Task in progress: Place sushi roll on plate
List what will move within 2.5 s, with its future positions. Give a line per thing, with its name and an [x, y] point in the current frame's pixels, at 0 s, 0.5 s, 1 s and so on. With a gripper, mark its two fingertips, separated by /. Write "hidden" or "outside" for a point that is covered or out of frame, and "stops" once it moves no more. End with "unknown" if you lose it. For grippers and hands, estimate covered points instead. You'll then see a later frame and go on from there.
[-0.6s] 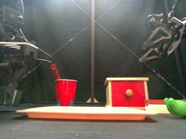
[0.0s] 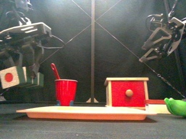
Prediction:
wooden toy sushi roll: [21, 78] [67, 80] [75, 90] [74, 96] [73, 103] [76, 103]
robot's left gripper: [21, 76]/[41, 72] [61, 79]/[81, 70] [71, 88]/[92, 80] [71, 90]/[91, 83] [71, 90]/[94, 81] [72, 91]/[97, 80]

